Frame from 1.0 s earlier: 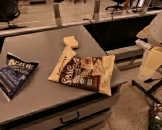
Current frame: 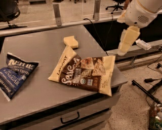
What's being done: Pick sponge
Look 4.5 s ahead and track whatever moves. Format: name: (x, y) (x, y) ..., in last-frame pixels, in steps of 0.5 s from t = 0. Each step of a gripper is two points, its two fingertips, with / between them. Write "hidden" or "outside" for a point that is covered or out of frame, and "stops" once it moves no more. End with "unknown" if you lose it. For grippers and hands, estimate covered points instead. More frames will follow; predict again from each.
yellow sponge: (71, 42) (71, 42) (71, 42) (71, 42) (71, 42) (71, 42) (71, 42) (71, 42) (70, 42) (69, 38)
robot gripper: (121, 54)/(120, 49) (102, 42)/(101, 36) (91, 34)/(91, 29) (84, 34)/(84, 29) (77, 36)/(77, 32) (75, 41)/(75, 37) (73, 45)/(74, 39) (72, 47)/(73, 42) (72, 47)/(72, 43) (70, 45)/(70, 40)

